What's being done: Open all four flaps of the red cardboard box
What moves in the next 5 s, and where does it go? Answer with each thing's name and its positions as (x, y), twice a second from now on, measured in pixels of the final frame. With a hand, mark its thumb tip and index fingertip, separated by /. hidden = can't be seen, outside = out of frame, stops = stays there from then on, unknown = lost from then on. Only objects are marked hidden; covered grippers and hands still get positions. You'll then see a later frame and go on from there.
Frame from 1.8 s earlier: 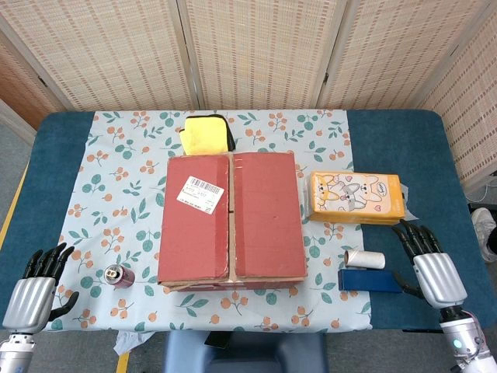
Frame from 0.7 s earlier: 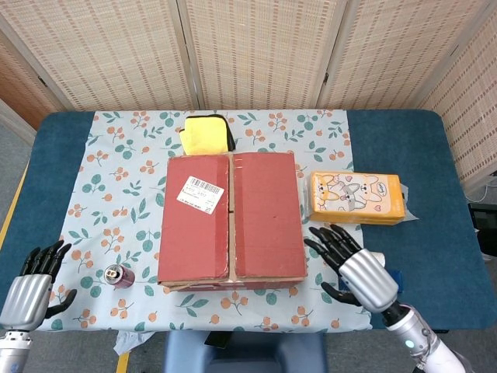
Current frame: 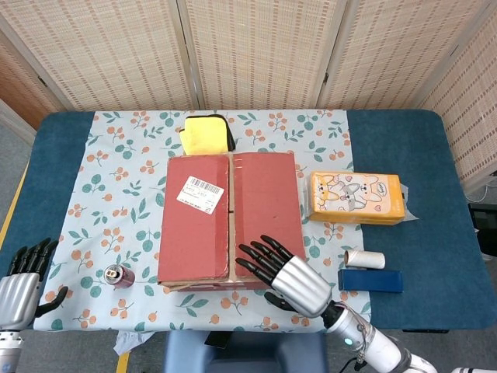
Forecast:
red cardboard box: (231, 221) (231, 221) (231, 221) (231, 221) (234, 219) (251, 215) (253, 220) stops
left robot hand: (66, 288)/(57, 242) (64, 288)/(54, 242) (61, 287)/(51, 241) (59, 285)/(48, 239) (57, 284)/(45, 238) (57, 284)/(46, 237) (79, 295)/(77, 249) (110, 288)/(122, 249) (139, 288)/(155, 246) (162, 289)/(180, 244) (180, 284)/(199, 241)
right robot hand: (265, 295)/(236, 260) (249, 289)/(219, 256) (245, 283)/(212, 247) (242, 276)/(209, 238) (258, 269)/(234, 230) (320, 261)/(313, 223) (363, 277)/(363, 238) (384, 275)/(391, 235) (393, 269)/(402, 226) (398, 267)/(409, 225) (402, 267)/(416, 225)

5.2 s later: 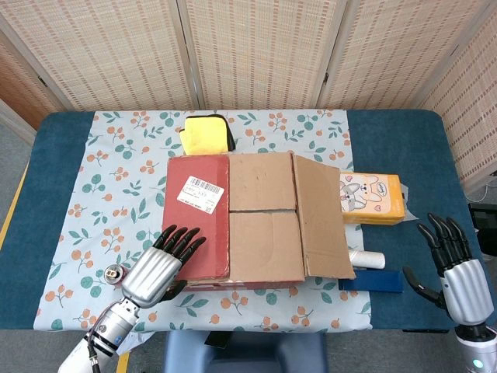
red cardboard box: (253, 221) (253, 221) (253, 221) (253, 221) (253, 221) (253, 220) (252, 219) (243, 216) (232, 221) stops
left robot hand: (186, 281)/(205, 239) (189, 281)/(209, 239) (193, 281)/(213, 240) (202, 279)/(223, 240) (204, 277)/(227, 233) (198, 271)/(219, 223) (182, 259)/(197, 214) (149, 247)/(153, 204) (92, 249)/(85, 204) (55, 273)/(40, 231) (40, 274)/(19, 231)
right robot hand: (404, 267)/(419, 225) (408, 267)/(423, 224) (410, 267)/(426, 224) (418, 268)/(439, 224) (421, 269)/(443, 223) (421, 268)/(442, 222) (419, 267)/(440, 221) (416, 266)/(435, 221) (400, 270)/(411, 225) (340, 248)/(332, 198) (293, 222)/(276, 176)

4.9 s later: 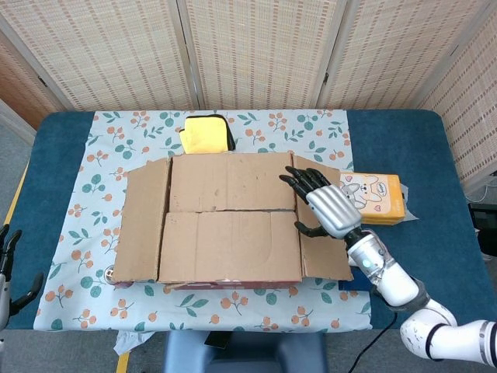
red cardboard box: (232, 221) (232, 221) (232, 221) (232, 221) (232, 221) (232, 221) (232, 207) (232, 213) (232, 221) stops
left robot hand: (40, 274)/(19, 231) (39, 274)/(17, 230) (38, 272)/(16, 229) (36, 271)/(13, 228) (33, 269)/(9, 227) (26, 267)/(1, 225) (16, 261)/(0, 221) stops
right robot hand: (296, 223)/(280, 176) (280, 218)/(262, 175) (277, 213)/(261, 172) (276, 207)/(260, 164) (275, 193)/(262, 144) (277, 163)/(270, 113) (288, 124)/(288, 75) (281, 136)/(279, 88) (276, 180)/(270, 134) (270, 203)/(263, 160) (267, 224)/(255, 182)

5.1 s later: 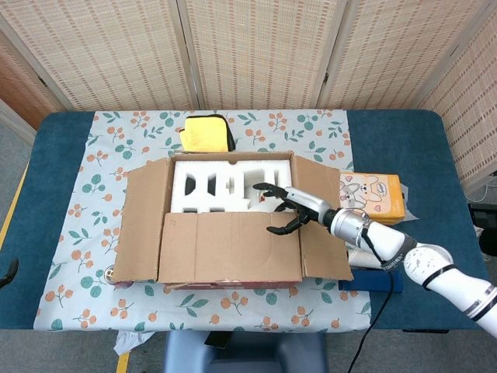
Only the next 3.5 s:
red cardboard box: (232, 221) (232, 221) (232, 221) (232, 221) (232, 238) stops
left robot hand: (16, 260)/(0, 219) (17, 260)/(0, 219) (20, 260)/(0, 220) (26, 263)/(3, 221) (32, 267)/(9, 225) stops
right robot hand: (267, 228)/(253, 186) (267, 235)/(250, 188) (266, 254)/(246, 198) (272, 284)/(246, 222) (294, 327)/(265, 265) (316, 313)/(294, 255) (341, 291)/(321, 239) (367, 292)/(349, 245)

